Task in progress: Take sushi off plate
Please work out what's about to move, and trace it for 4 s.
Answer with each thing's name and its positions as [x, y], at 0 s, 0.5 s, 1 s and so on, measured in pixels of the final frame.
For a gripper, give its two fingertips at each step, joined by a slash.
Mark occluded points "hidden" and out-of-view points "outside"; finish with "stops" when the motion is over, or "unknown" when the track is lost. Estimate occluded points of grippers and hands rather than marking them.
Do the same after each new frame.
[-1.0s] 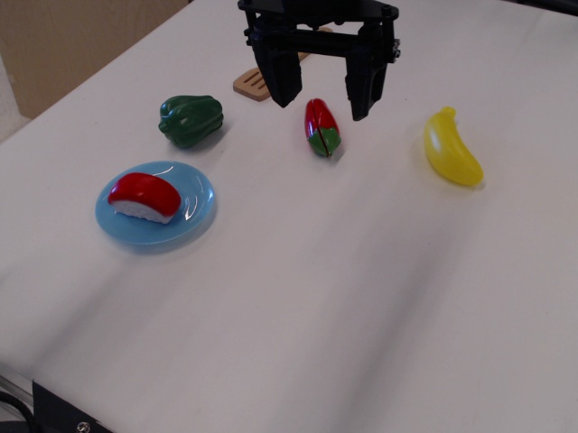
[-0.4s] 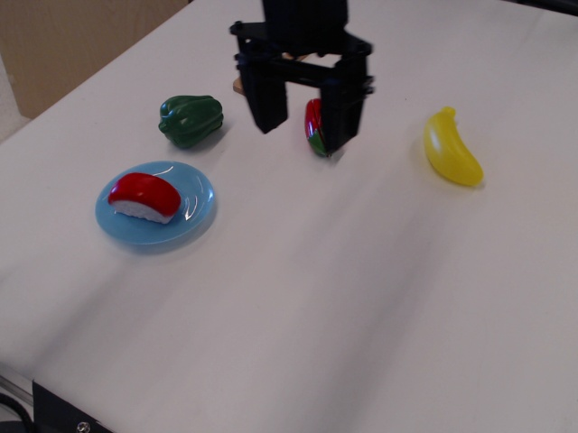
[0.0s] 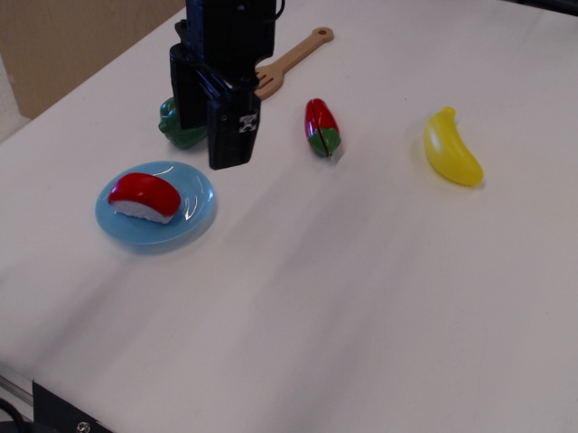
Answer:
red and white toy sushi: [144, 198] [144, 198] [144, 198] [146, 197] [152, 195] [182, 173] [301, 168] [380, 203] [383, 209]
black robot gripper: [192, 127]/[228, 167] [143, 127]/[135, 173] [119, 142]/[108, 189] [136, 163]/[126, 206] [140, 190]/[134, 214] [170, 170]/[164, 193] [288, 165]/[283, 189] [369, 194]/[360, 223] [371, 188]/[356, 237]

